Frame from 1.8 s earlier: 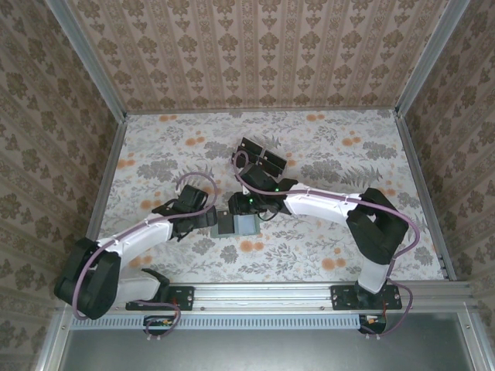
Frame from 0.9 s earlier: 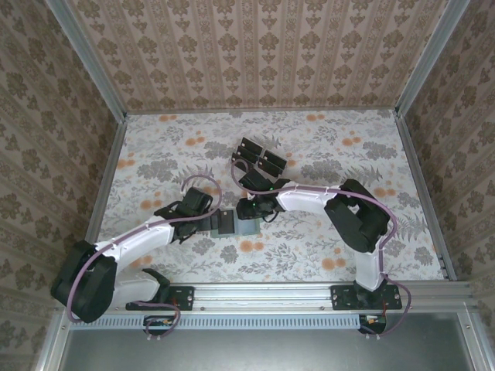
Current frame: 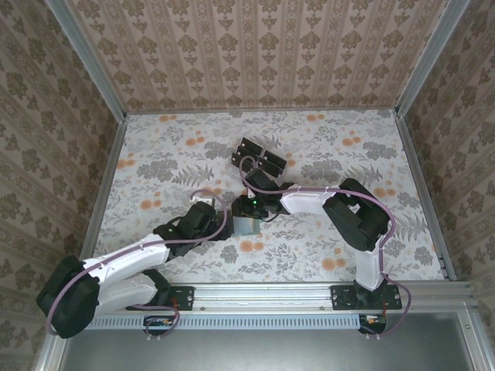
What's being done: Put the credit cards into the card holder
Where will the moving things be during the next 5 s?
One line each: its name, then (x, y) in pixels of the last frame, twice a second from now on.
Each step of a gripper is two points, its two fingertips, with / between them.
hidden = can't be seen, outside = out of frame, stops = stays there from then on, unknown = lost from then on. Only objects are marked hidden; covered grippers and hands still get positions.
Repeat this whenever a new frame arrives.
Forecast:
robot's left gripper: (201, 221)/(227, 223) (209, 221)/(235, 224) (211, 219)/(237, 223) (208, 221)/(234, 224) (207, 221)/(233, 224) (207, 222)/(233, 224) (206, 222)/(233, 224) (206, 221)/(232, 224) (191, 210)/(218, 208) (186, 216)/(213, 213) (186, 218)/(213, 215)
robot's right gripper: (234, 213)/(243, 214) (233, 212)/(242, 214) (233, 212)/(242, 214) (236, 211)/(246, 213) (242, 210)/(251, 212) (241, 213)/(250, 215) (238, 212)/(248, 214) (233, 211)/(242, 213) (221, 209)/(230, 211) (215, 215)/(224, 216) (226, 184)/(236, 185)

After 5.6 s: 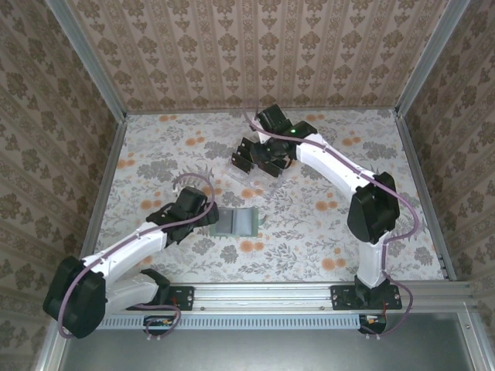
black credit card: (270, 168) (270, 168) (269, 168) (266, 169) (257, 169) (248, 170) (237, 202) (236, 216) (245, 218) (252, 217) (250, 214)
robot's left gripper: (184, 214)/(211, 209) (184, 214)/(211, 209) (185, 215)/(211, 210) (185, 215)/(211, 210) (185, 215)/(211, 210) (185, 215)/(211, 210) (184, 215)/(211, 210) (184, 215)/(211, 210) (184, 215)/(211, 210) (190, 215)/(216, 212) (196, 219)/(223, 219)
robot's right gripper: (256, 156)/(265, 153) (263, 161)/(269, 158) (266, 163)/(270, 161) (267, 163)/(269, 162) (265, 162)/(265, 161) (246, 161)/(247, 161) (242, 202)/(243, 202) (240, 211)/(240, 211) (251, 217)/(251, 217) (260, 212)/(261, 212) (256, 211)/(257, 212)

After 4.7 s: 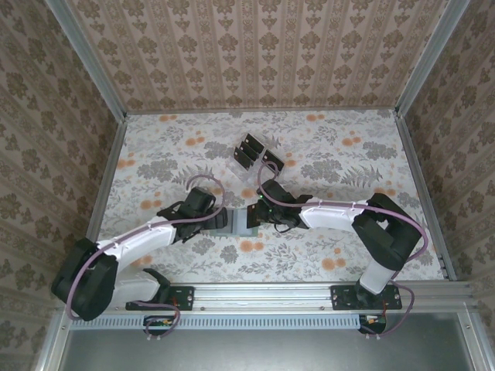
black credit card: (253, 216) (248, 213) (237, 215) (239, 212) (239, 213) (240, 214) (240, 215) (240, 215) (240, 214) stops
robot's right gripper: (260, 212)/(260, 212) (252, 208)/(253, 208) (242, 211)/(242, 211) (244, 209)/(245, 210) (245, 210)/(245, 211) (245, 212)/(245, 213) (246, 213)/(246, 214) (246, 213)/(247, 213) (245, 213)/(246, 213) (244, 213)/(244, 213) (243, 209)/(243, 210)

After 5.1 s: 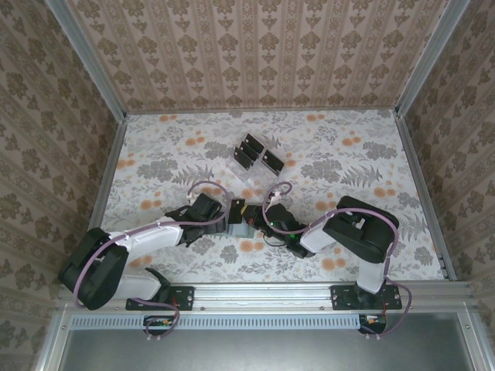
green card holder: (230, 223) (230, 223) (230, 223) (230, 223) (230, 223) (230, 223) (230, 223) (231, 223) (232, 223) (237, 224) (244, 224)
black credit card: (237, 211) (237, 213) (237, 215) (236, 217) (236, 219) (235, 220) (233, 221) (231, 221) (230, 221) (234, 223) (239, 223)
robot's right gripper: (243, 209)/(243, 209) (243, 211)/(244, 212) (244, 213)/(244, 213) (243, 215)/(243, 215) (241, 217)/(241, 217) (242, 219)/(242, 219) (240, 220)/(240, 220) (235, 219)/(235, 219) (229, 215)/(237, 221) (239, 212)/(248, 217) (243, 211)/(251, 212)

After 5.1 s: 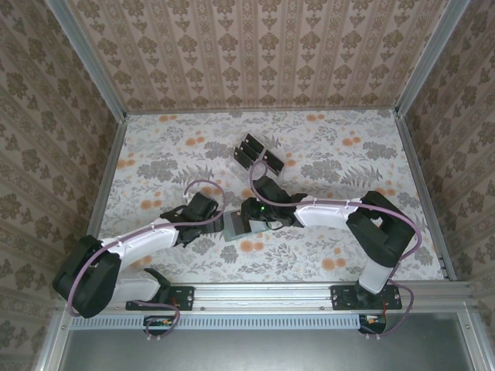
green card holder: (245, 223) (245, 223) (245, 223) (242, 224) (240, 224) (241, 223) (241, 223) (241, 223) (239, 224) (237, 224) (234, 225)
black credit card: (241, 223) (241, 223) (241, 223) (236, 223) (232, 223) (233, 223) (233, 223) (233, 223) (230, 223) (228, 224) (225, 224)
robot's right gripper: (244, 210)/(249, 211) (250, 217)/(251, 217) (250, 219)/(250, 219) (243, 220)/(244, 220) (242, 221)/(243, 221) (250, 218)/(251, 218) (240, 212)/(241, 212) (241, 217)/(241, 217) (239, 219)/(239, 219) (235, 219)/(236, 219) (233, 219)/(234, 219)

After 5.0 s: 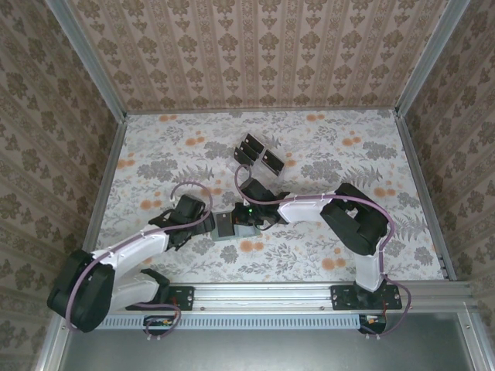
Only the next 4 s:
robot's left gripper: (181, 225)/(207, 219) (180, 228)/(206, 222) (181, 227)/(207, 221) (184, 218)/(209, 211) (188, 216)/(213, 210) (197, 218)/(220, 211) (204, 217)/(226, 210) (209, 216)/(231, 209) (223, 207)/(244, 201)
robot's right gripper: (233, 219)/(234, 219) (231, 220)/(232, 220) (226, 214)/(230, 214) (248, 203)/(260, 203) (260, 212)/(267, 211) (266, 214)/(267, 214) stops

